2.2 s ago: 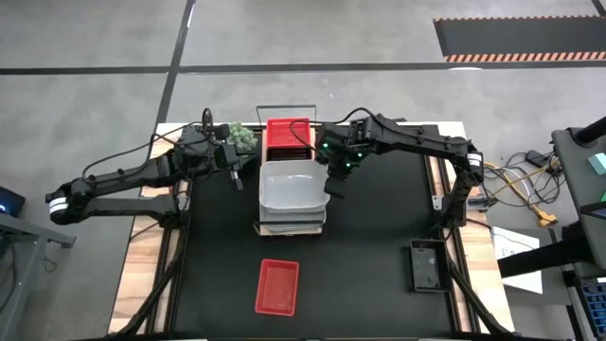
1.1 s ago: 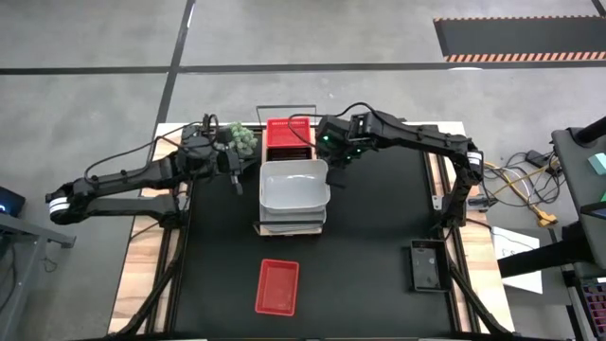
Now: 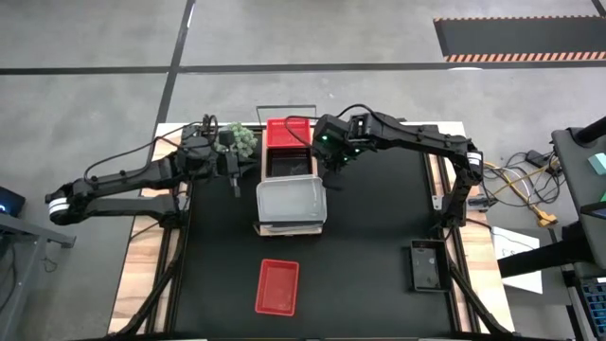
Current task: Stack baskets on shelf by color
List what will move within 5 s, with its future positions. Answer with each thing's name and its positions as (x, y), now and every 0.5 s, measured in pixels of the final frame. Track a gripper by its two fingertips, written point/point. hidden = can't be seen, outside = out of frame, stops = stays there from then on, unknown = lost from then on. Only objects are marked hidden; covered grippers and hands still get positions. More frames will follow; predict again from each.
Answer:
robot's right gripper: (322, 165)/(322, 165) (310, 167)/(310, 167) (308, 171)/(308, 171) (325, 178)/(327, 173) (324, 194)/(331, 185) (319, 199)/(326, 191) (317, 197)/(321, 193) (317, 195)/(318, 195) (319, 191)/(319, 191) (320, 194)/(320, 194) (318, 198)/(319, 198)

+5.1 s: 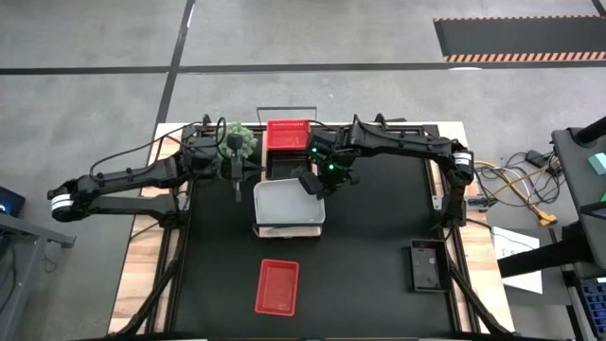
robot's right gripper: (317, 199)/(319, 198) (322, 197)/(327, 196) (327, 170)/(330, 165) (303, 172)/(302, 160) (299, 182)/(298, 171) (296, 183)/(296, 175) (295, 178)/(295, 178) (295, 174)/(295, 173) (296, 175)/(296, 175) (294, 178)/(294, 178) (295, 184)/(295, 179)

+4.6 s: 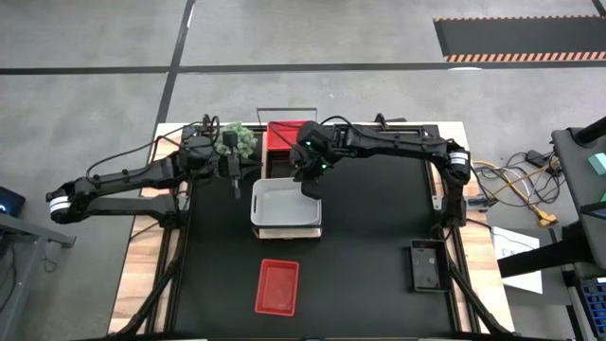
black plastic basket: (430, 265) (430, 265) (430, 265) (430, 265) (430, 265) (430, 265) (430, 264) (398, 230) (348, 175) (321, 154) (309, 158)
robot's left gripper: (263, 163)/(263, 163) (263, 163)/(263, 163) (261, 167)/(261, 167) (263, 161)/(263, 161) (263, 159)/(263, 159) (263, 159)/(263, 159) (263, 160)/(263, 160) (263, 159)/(263, 159) (261, 154)/(261, 154) (252, 136)/(252, 136) (245, 128)/(245, 128)
robot's right gripper: (293, 180)/(293, 179) (298, 185)/(298, 178) (327, 186)/(328, 180) (344, 198)/(345, 197) (390, 251)/(398, 248) (403, 264)/(414, 261) (410, 266)/(415, 264) (395, 238)/(395, 238) (351, 163)/(351, 163) (317, 150)/(317, 150) (299, 152)/(299, 152)

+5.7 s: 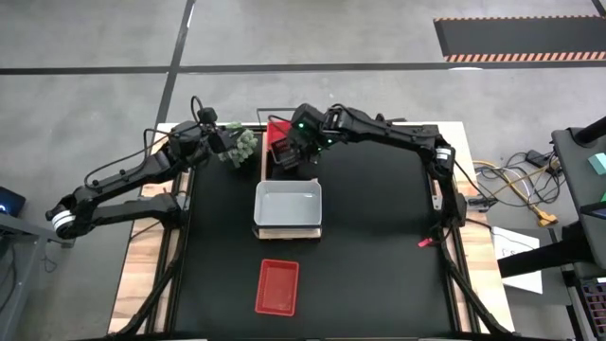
robot's left gripper: (245, 127)/(245, 127) (245, 127)/(245, 127) (245, 128)/(245, 128) (245, 128)/(245, 128) (246, 130)/(246, 130) (248, 131)/(248, 131) (250, 129)/(250, 129) (254, 136)/(254, 136) (272, 188)/(272, 188) (294, 234)/(294, 234) (260, 291)/(260, 291)
robot's right gripper: (295, 155)/(295, 150) (297, 155)/(297, 148) (318, 150)/(318, 150) (311, 152)/(311, 151) (311, 154)/(311, 154) (305, 151)/(305, 151) (309, 150)/(309, 150) (329, 162)/(329, 162) (345, 167)/(345, 166) (349, 172)/(349, 171) (350, 173)/(350, 173)

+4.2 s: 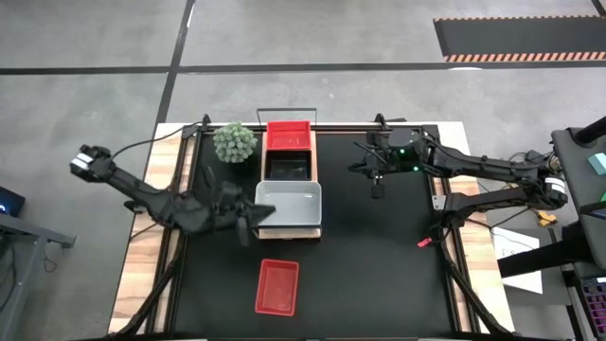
red plastic basket: (276, 287) (276, 287) (276, 287) (276, 287) (276, 287) (276, 286) (276, 285) (276, 297) (297, 282) (299, 207) (291, 141)
robot's left gripper: (275, 206)/(275, 206) (298, 254)/(298, 254) (280, 288)/(280, 288) (297, 291)/(300, 293) (296, 284)/(305, 288) (293, 282)/(302, 287) (295, 285)/(302, 288) (289, 297)/(289, 297) (306, 307)/(306, 307) (295, 233)/(295, 233) (284, 136)/(284, 136)

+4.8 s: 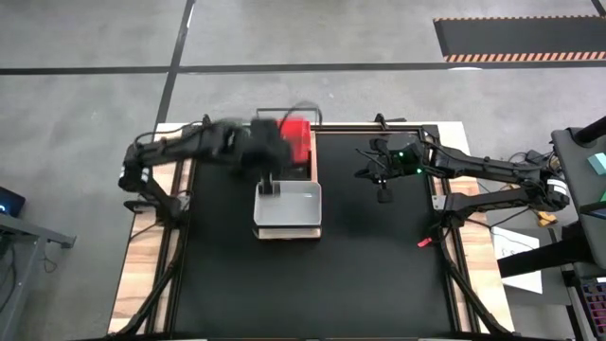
robot's left gripper: (287, 163)/(287, 163) (291, 141)/(291, 141) (295, 140)/(295, 140) (291, 143)/(291, 143) (291, 145)/(291, 145) (293, 146)/(292, 148) (282, 134)/(282, 140) (281, 137)/(281, 138) (281, 148)/(281, 148) (281, 144)/(281, 144) (257, 139)/(257, 139)

